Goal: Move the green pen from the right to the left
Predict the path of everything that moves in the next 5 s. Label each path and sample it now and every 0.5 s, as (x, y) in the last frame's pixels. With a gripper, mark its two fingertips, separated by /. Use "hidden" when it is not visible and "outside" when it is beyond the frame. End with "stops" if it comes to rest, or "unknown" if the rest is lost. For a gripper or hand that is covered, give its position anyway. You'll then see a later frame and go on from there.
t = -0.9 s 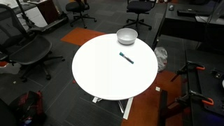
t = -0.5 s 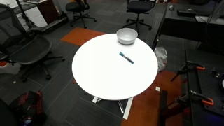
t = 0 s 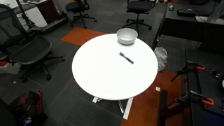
gripper: outside outside/(166, 7) (155, 16)/(151, 24) (147, 30)/(141, 38) (142, 40)/(134, 47) (137, 46)/(129, 53) (133, 49)/(125, 55) (130, 50)/(122, 56) (129, 52)/(121, 58) (126, 55)/(123, 57) (124, 55)/(123, 56)

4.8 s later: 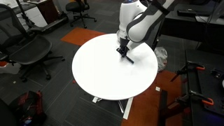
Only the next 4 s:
green pen: (127, 57) (122, 56) (115, 58) (110, 61) (106, 63) (104, 64) stops
gripper: (125, 55)/(123, 56) (121, 54)/(119, 55) (112, 55)/(110, 56) (105, 57)/(103, 58) (105, 58)/(102, 59) (105, 55)/(97, 59) (104, 40)/(92, 47) (110, 28)/(102, 37) (123, 19)/(119, 27)

